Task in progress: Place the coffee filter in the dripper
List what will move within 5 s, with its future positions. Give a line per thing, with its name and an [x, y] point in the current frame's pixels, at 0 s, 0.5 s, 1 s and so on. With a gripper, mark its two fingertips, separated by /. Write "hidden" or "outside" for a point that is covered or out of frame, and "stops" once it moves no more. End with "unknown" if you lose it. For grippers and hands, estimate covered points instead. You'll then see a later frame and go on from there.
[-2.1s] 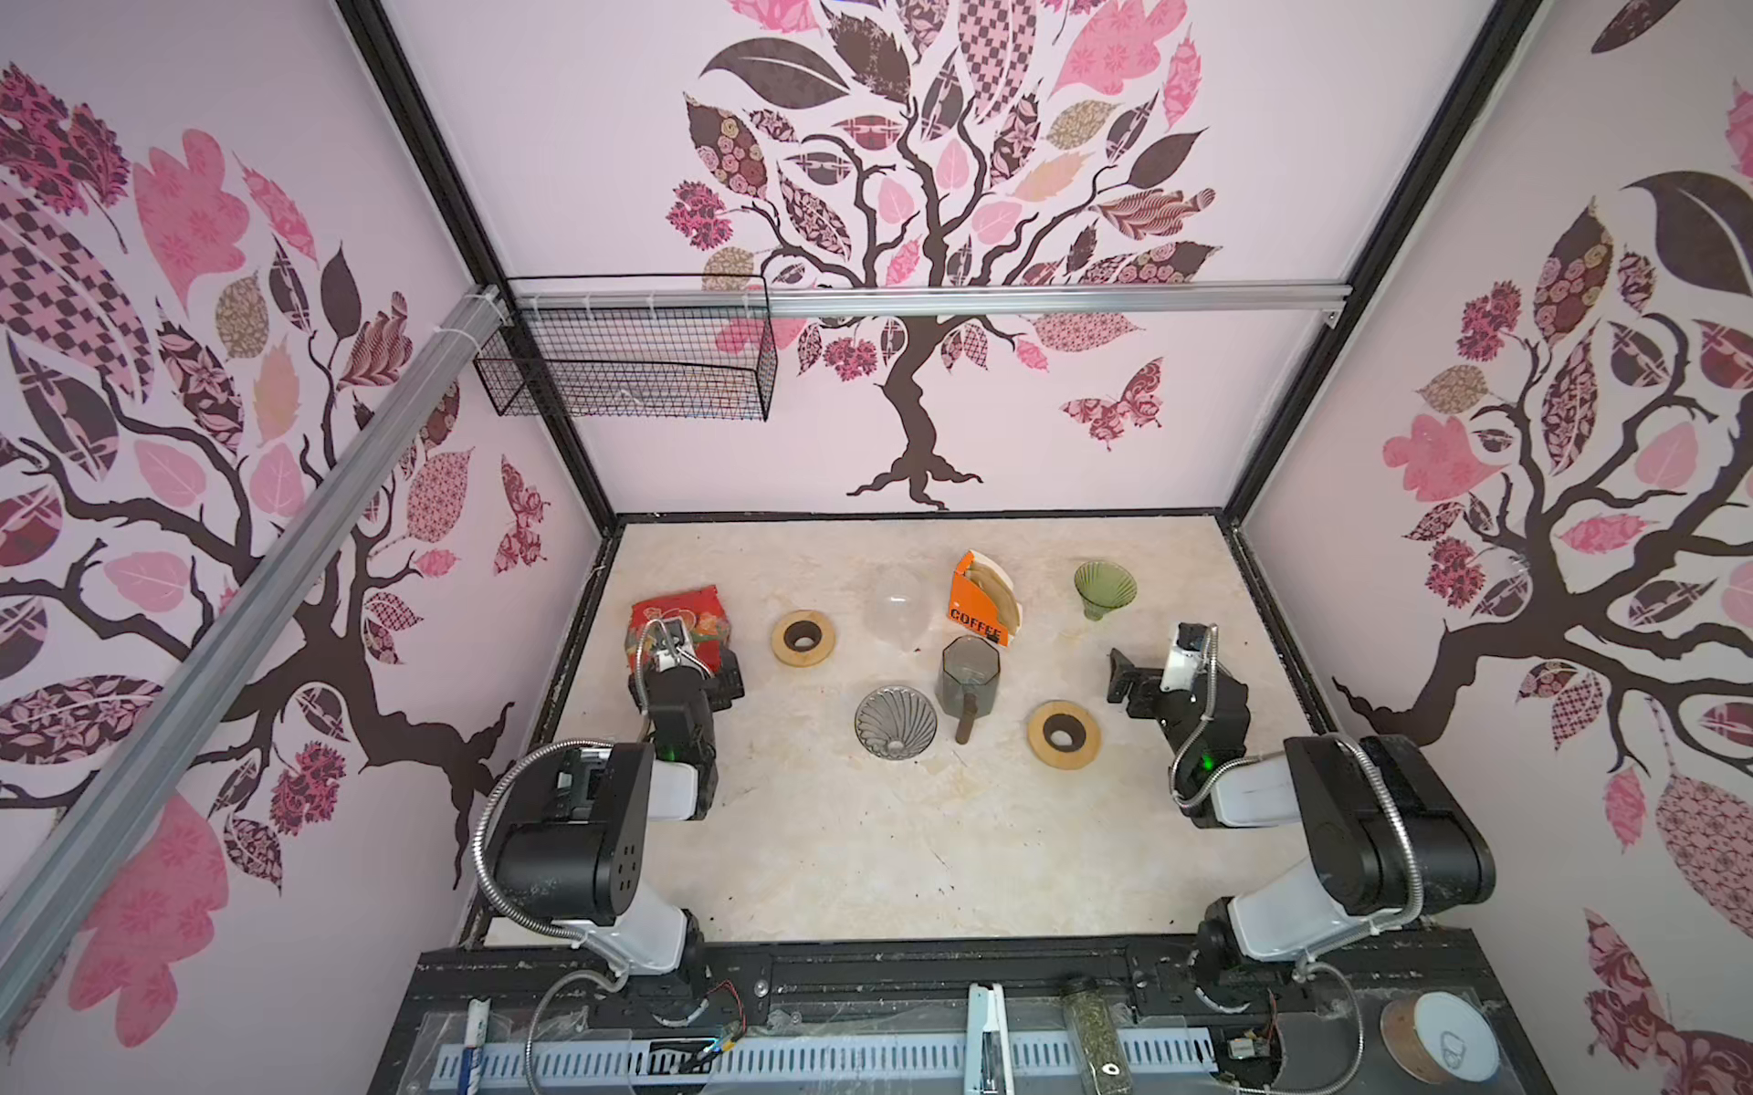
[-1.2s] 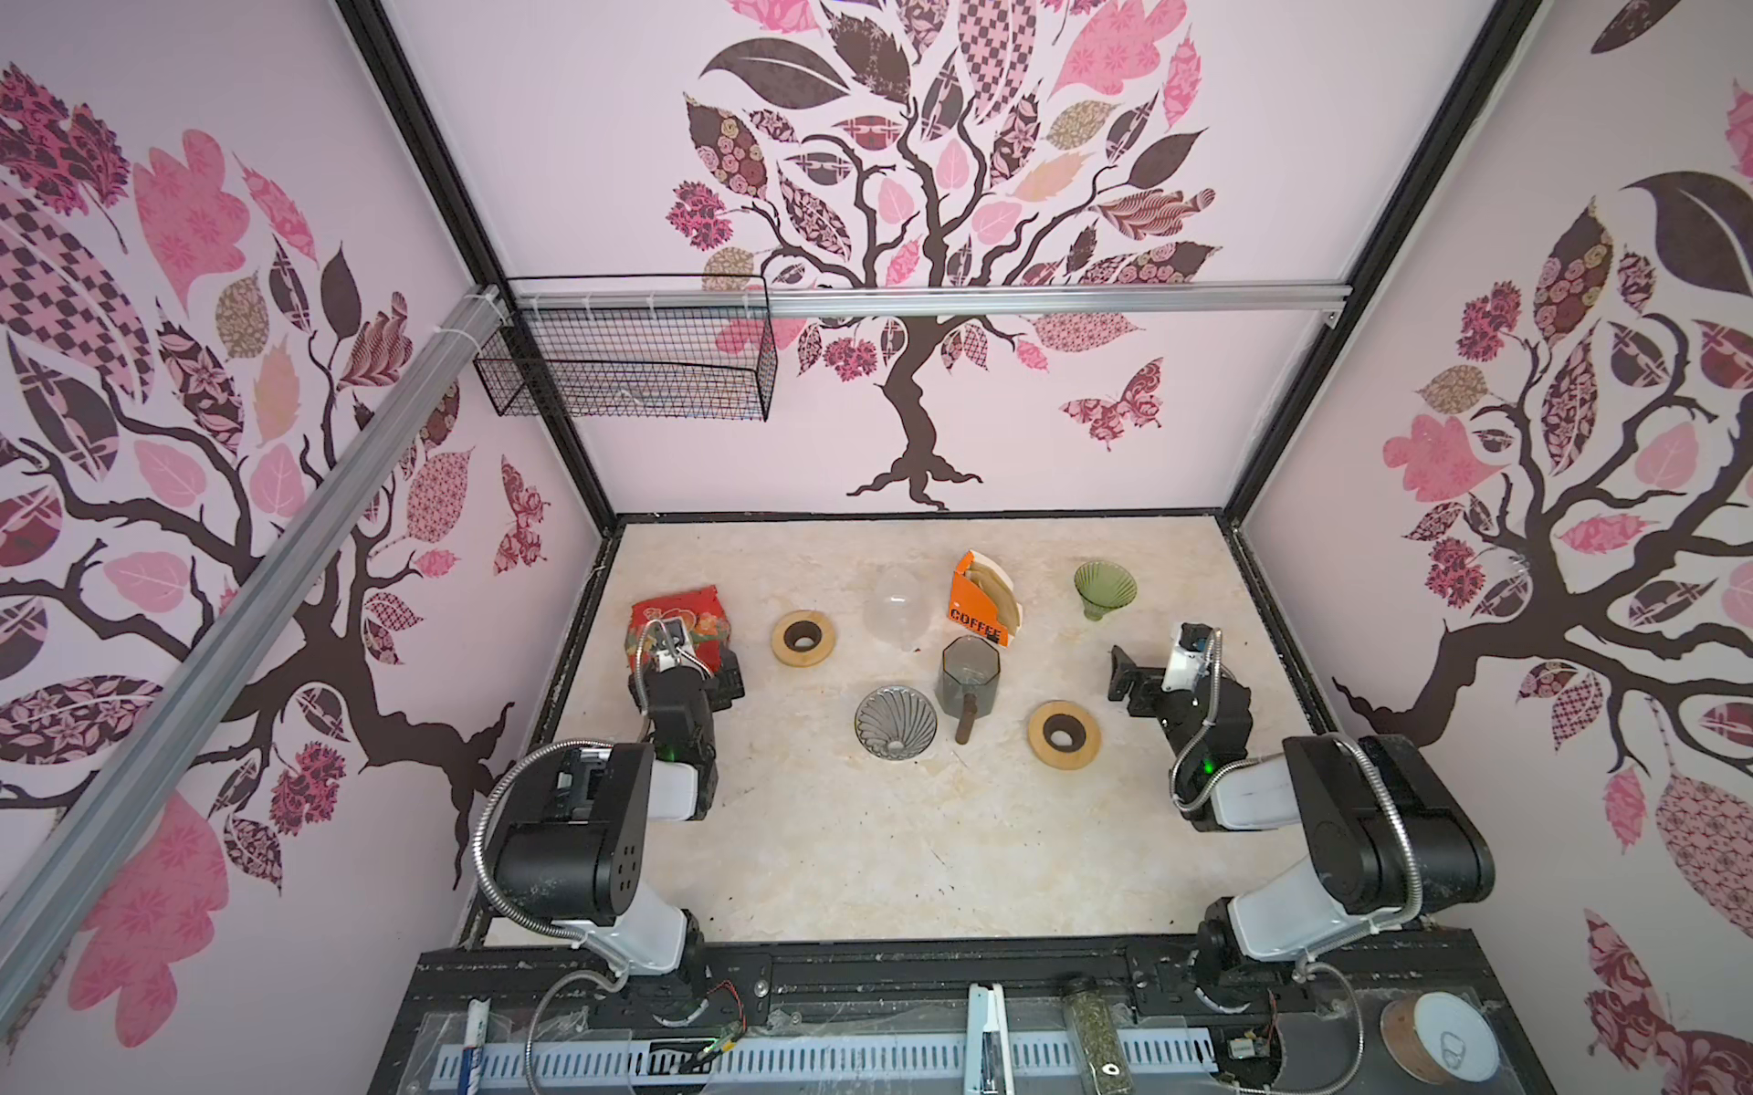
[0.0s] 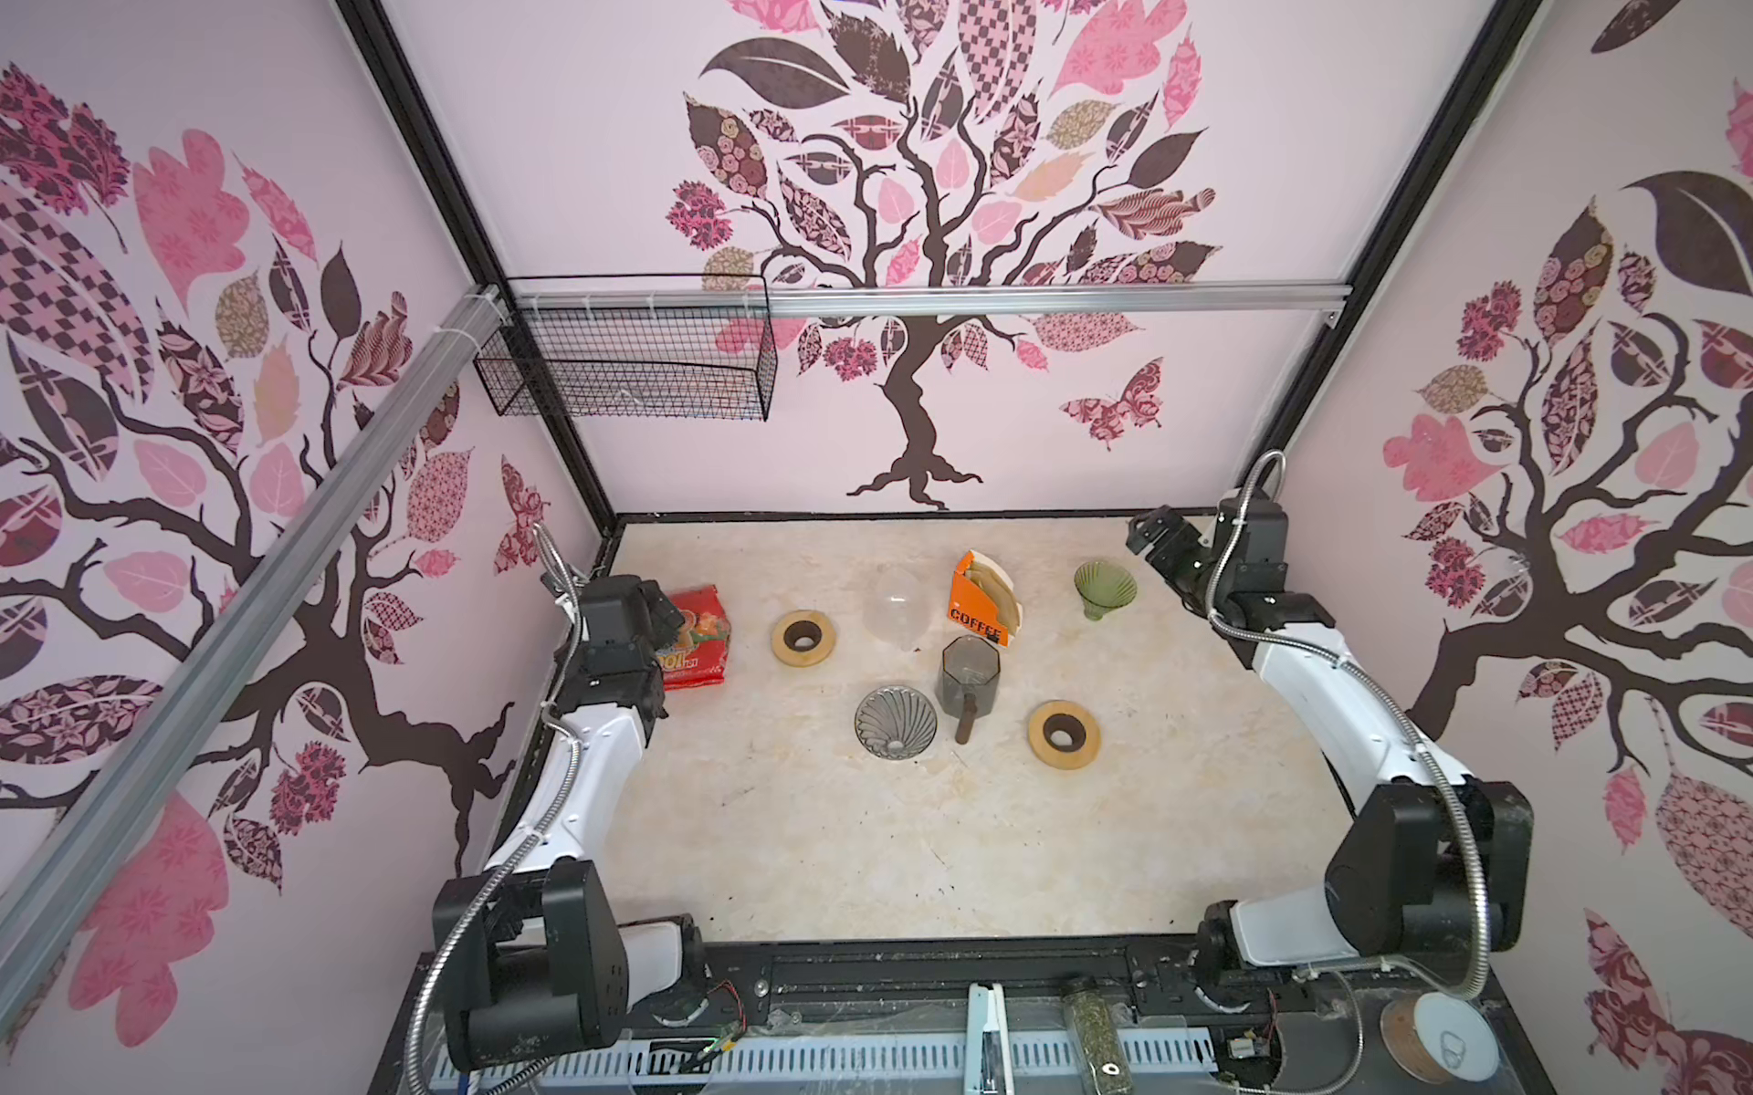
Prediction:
robot's left gripper: [589, 639]/[646, 593] [623, 642]/[666, 586] [689, 671]/[735, 619] [764, 718]/[825, 692] [816, 727]/[879, 716] [856, 697]/[910, 660] [868, 681]/[907, 633] [882, 688]/[918, 641] stops
robot's right gripper: [1135, 520]/[1178, 563] [1159, 466]/[1185, 523] [1152, 469]/[1167, 530] [1160, 475]/[1178, 538] [1146, 523]/[1176, 582] [1125, 636]/[1165, 685] [1088, 742]/[1127, 786] [1074, 739]/[1099, 771] [1067, 729]/[1082, 749] [1068, 731]/[1075, 742] [1067, 721]/[1071, 727]

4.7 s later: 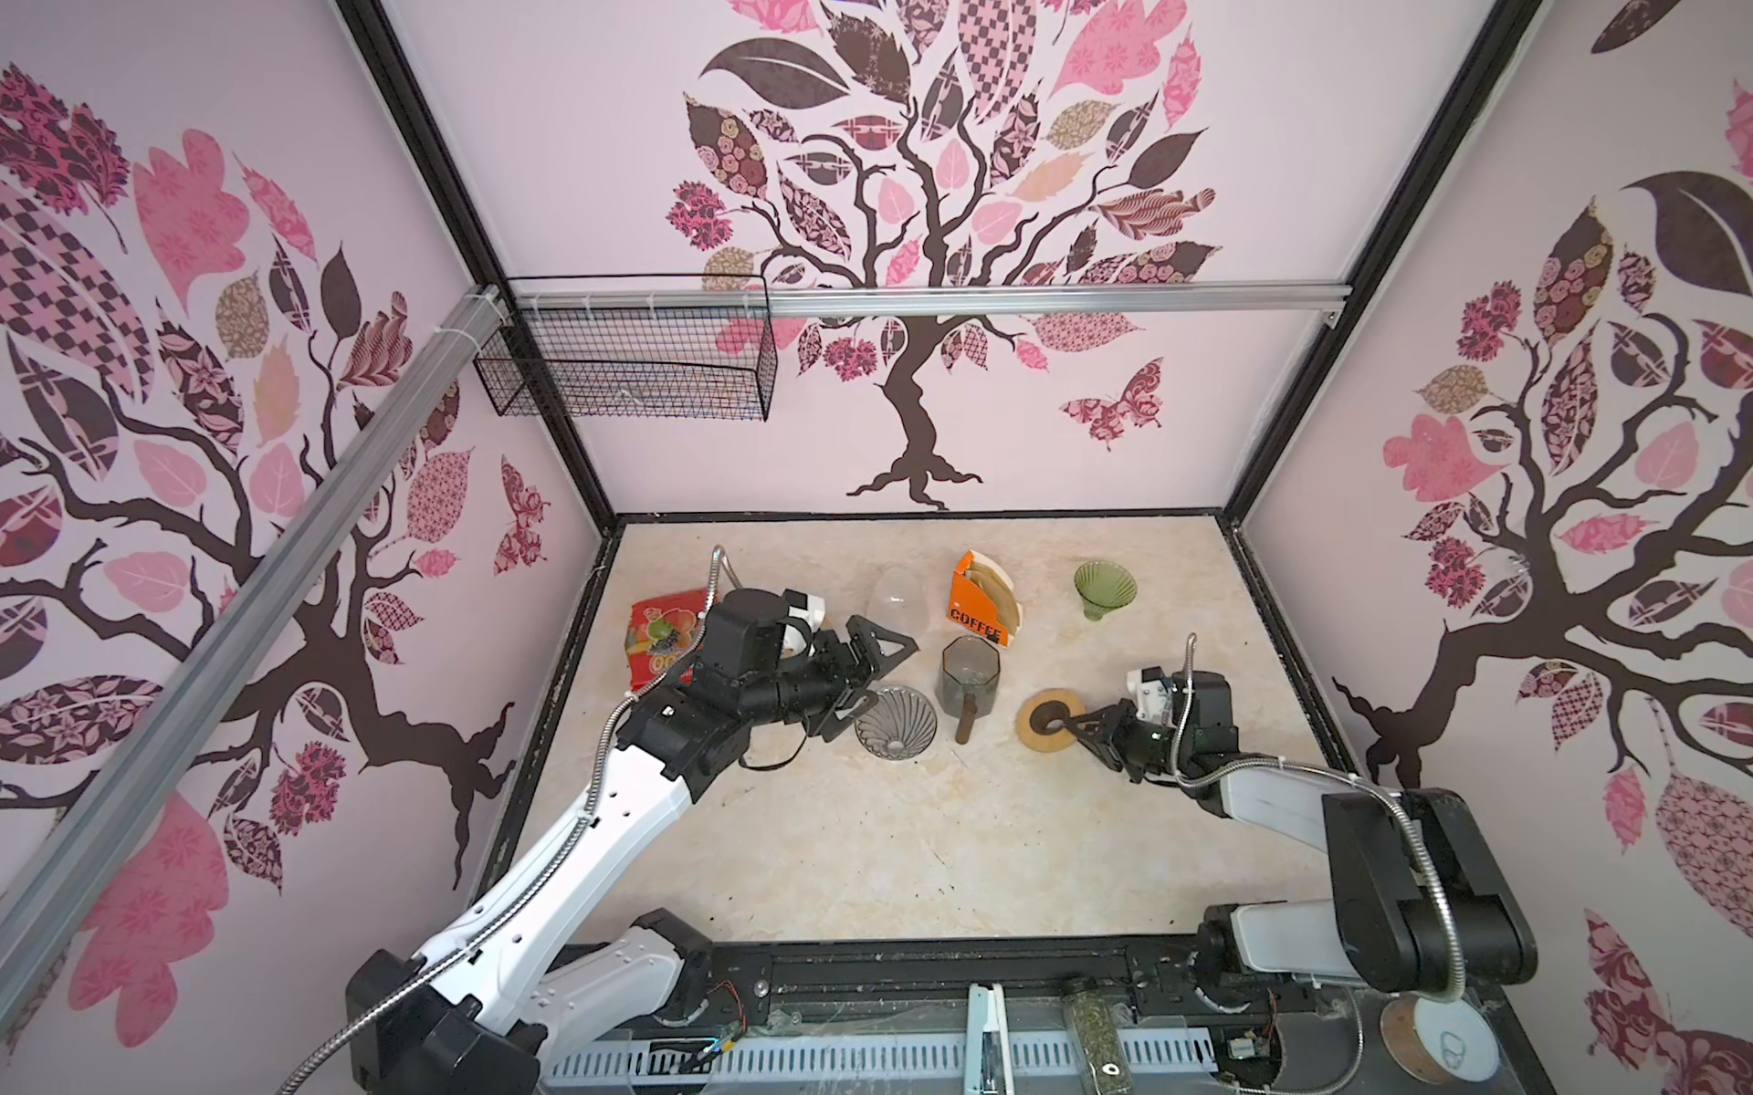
wooden ring holder: [1052, 720] [1056, 720] [1063, 660] [1027, 620] [972, 646] [967, 654] stops
robot's right gripper: [1066, 725]/[1071, 731] [1068, 723]/[1072, 729] [1083, 665]/[1086, 672] [1051, 611]/[1053, 617] [993, 645]/[996, 651] [984, 655]/[987, 661] [984, 659]/[988, 664] [985, 661]/[988, 665] [993, 660]/[999, 668] [1000, 658]/[1008, 669] [1014, 640]/[1028, 655]

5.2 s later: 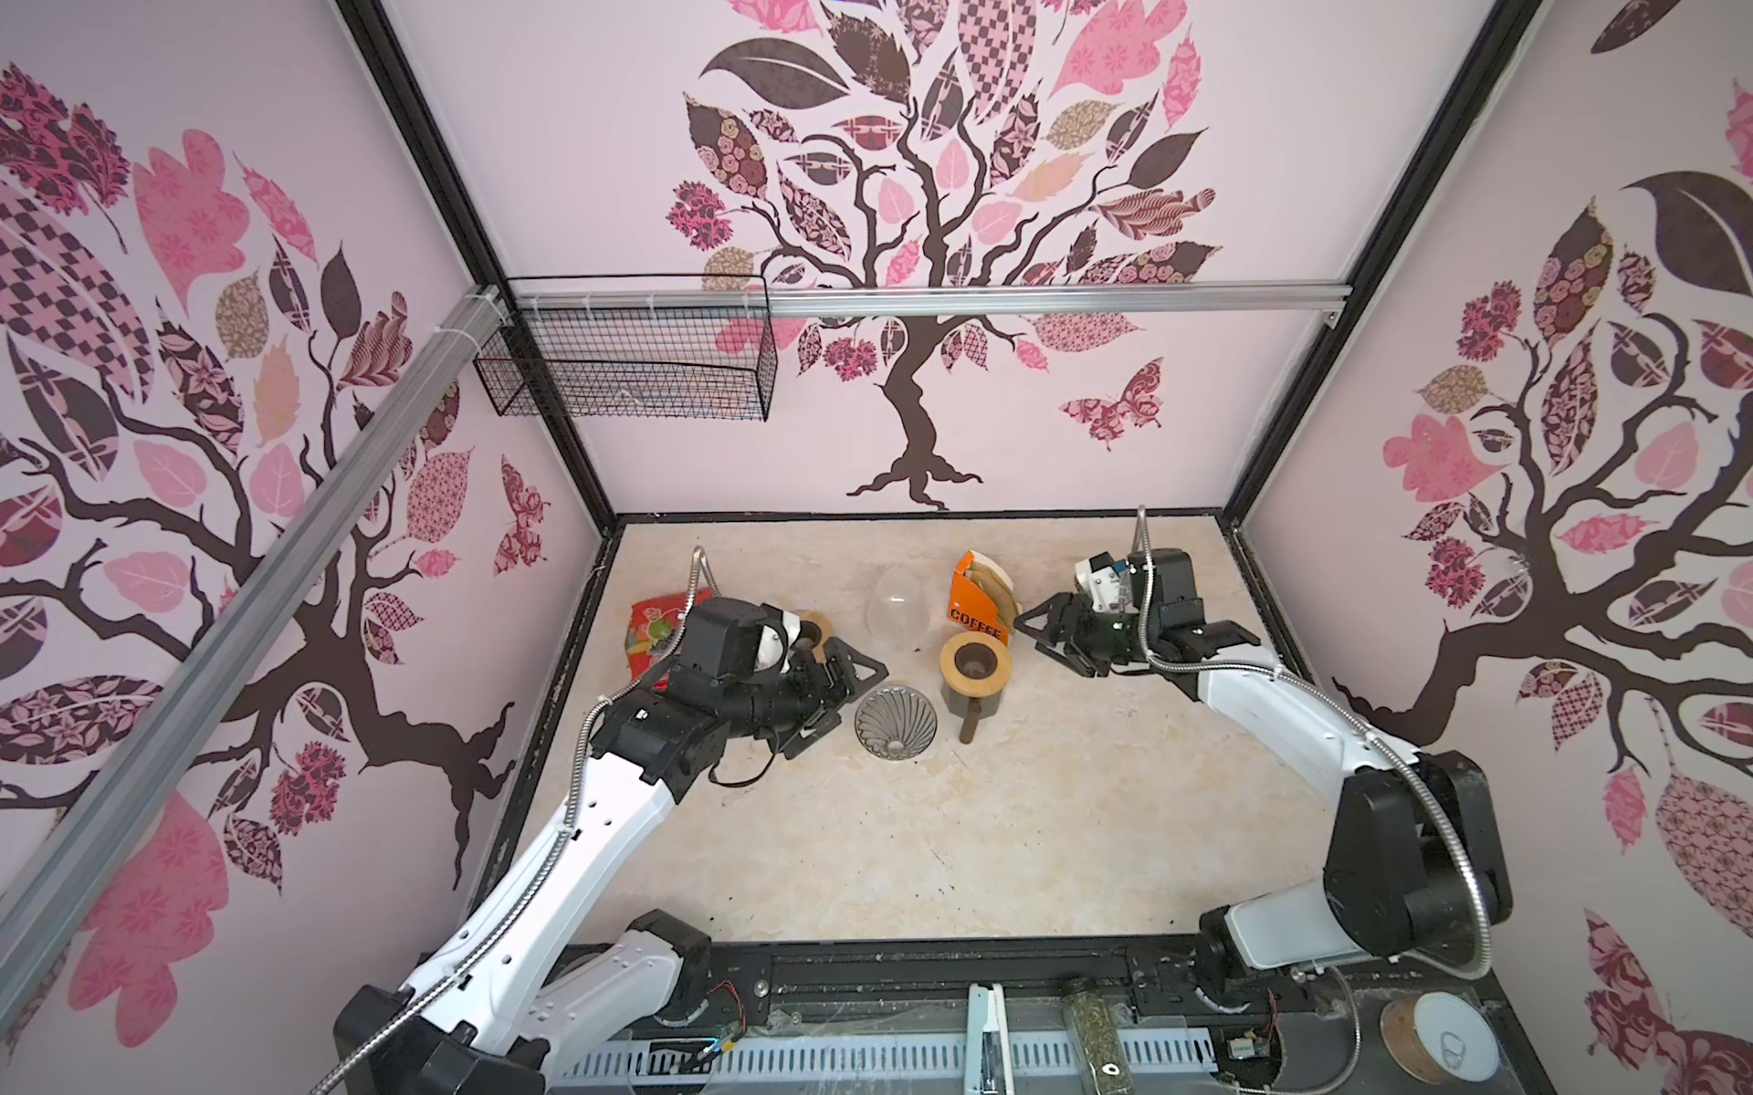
gray ribbed glass dripper: [896, 723] [896, 723] [896, 723] [896, 723] [896, 723] [895, 723] [895, 722] [902, 720] [902, 715] [897, 675] [914, 598]
robot's left gripper: [841, 718]/[886, 674] [816, 740]/[869, 699] [815, 754]/[871, 716] [835, 756]/[871, 732] [853, 743]/[869, 733] [855, 743]/[866, 737] [860, 745]/[868, 740] [871, 737]/[874, 735] [872, 737]/[875, 736] [856, 700]/[858, 699] [897, 610]/[899, 608]
robot's right gripper: [1015, 622]/[1037, 643] [1024, 593]/[1056, 626] [1050, 584]/[1087, 619] [1080, 607]/[1121, 645] [1077, 651]/[1114, 692] [1075, 650]/[1109, 690] stops

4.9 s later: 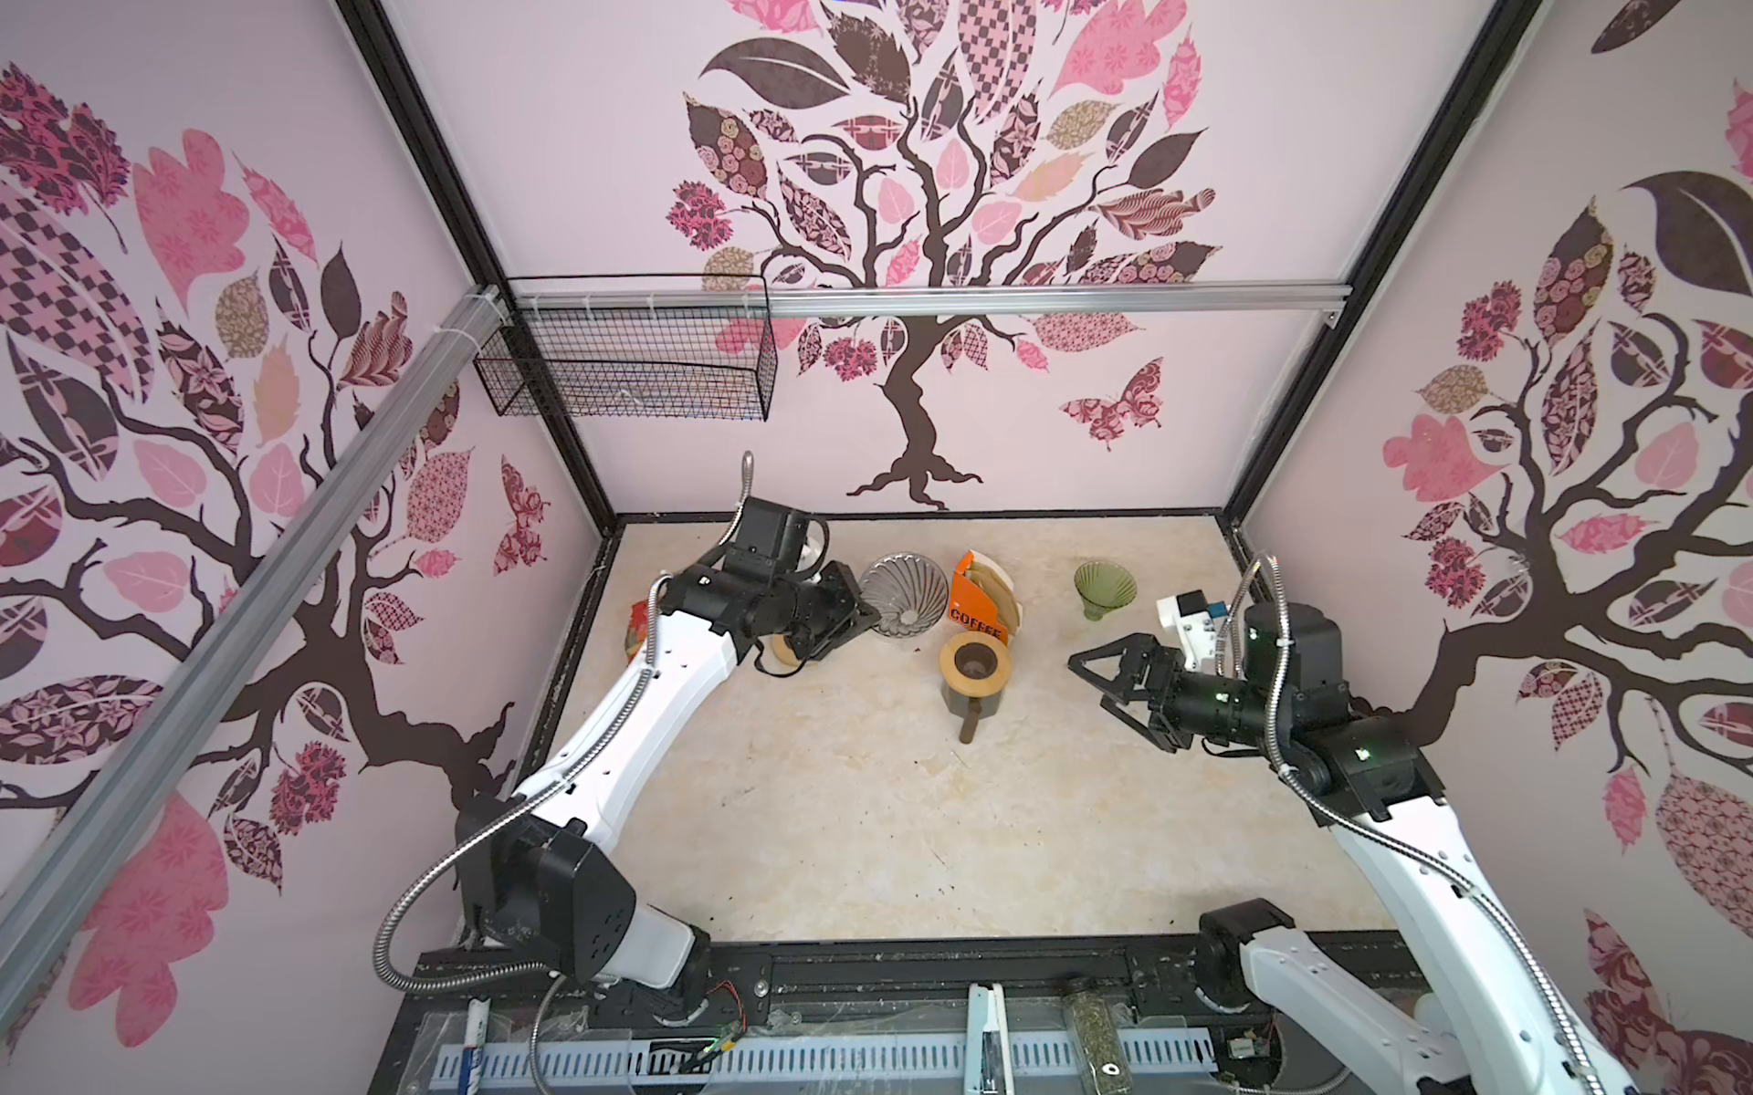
wooden ring holder: [975, 662] [975, 662] [975, 662] [975, 662] [975, 665] [970, 673] [952, 701] [937, 722] [926, 731] stops
gray ribbed glass dripper: [904, 594] [953, 612] [976, 625] [978, 638] [981, 646] [975, 654] [956, 678] [940, 696] [929, 704] stops
gray glass carafe with handle: [970, 684] [970, 684] [970, 684] [970, 684] [970, 684] [967, 693] [950, 720] [935, 741] [926, 750] stops
robot's left gripper: [876, 620]/[877, 618] [937, 637]/[939, 635] [941, 643]/[943, 641] [945, 653]/[947, 651] [946, 660]/[949, 658] [942, 666]/[944, 665] [928, 684]/[930, 683] [899, 713]/[901, 712] stops
robot's right gripper: [1070, 662]/[1101, 700] [1075, 661]/[1108, 699] [1077, 662]/[1110, 700] [1078, 665]/[1113, 703] [1081, 663]/[1121, 698] [1076, 662]/[1119, 696] [1060, 667]/[1109, 696] [986, 688]/[1040, 697] [968, 689]/[994, 692] [952, 677]/[967, 678] [951, 683]/[957, 683]

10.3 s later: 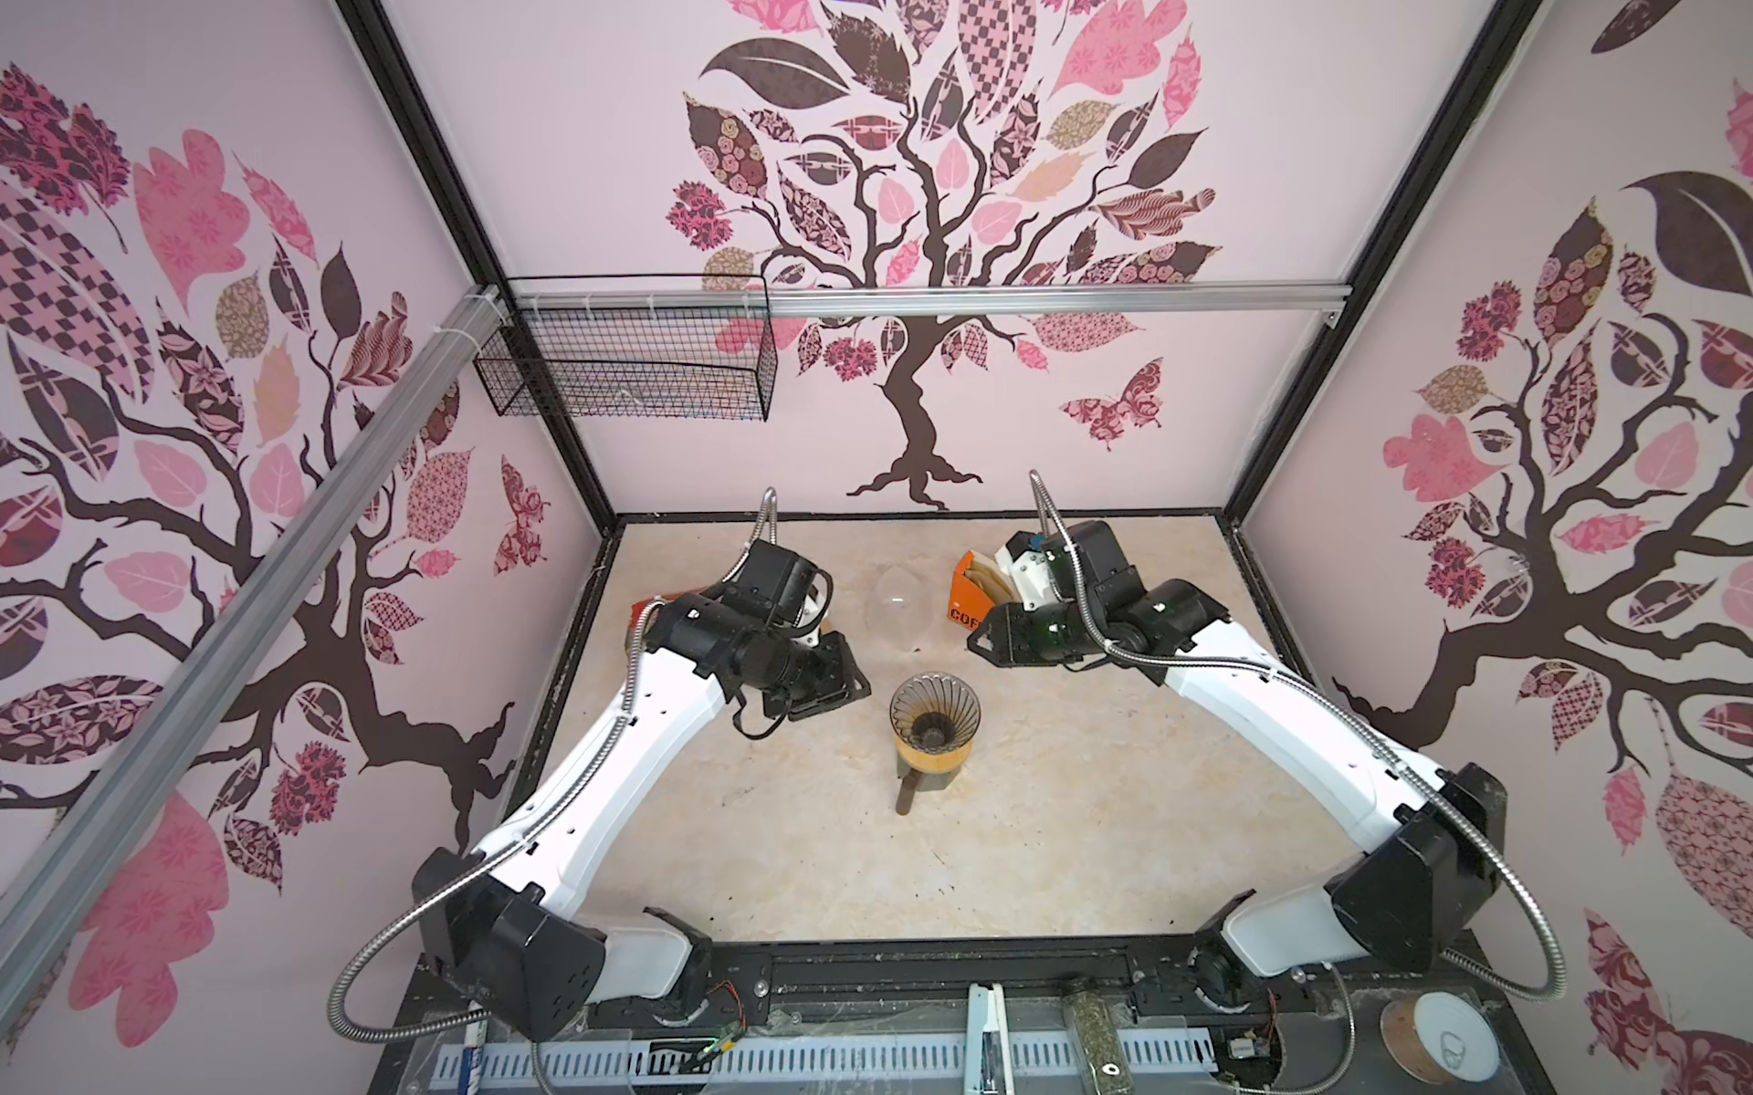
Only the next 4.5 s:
robot's left gripper: [841, 701]/[867, 691] [791, 693]/[861, 682] [809, 723]/[878, 722] [806, 702]/[875, 688] [809, 699]/[873, 694] [792, 705]/[855, 720] [783, 701]/[847, 719] [793, 704]/[856, 727] [805, 711]/[867, 736] [809, 713]/[870, 740]
robot's right gripper: [969, 643]/[992, 643] [975, 600]/[1024, 606] [981, 561]/[1040, 574] [993, 525]/[1048, 546] [1006, 513]/[1058, 539] [986, 523]/[1031, 552] [975, 546]/[1014, 580] [973, 577]/[1010, 612] stops

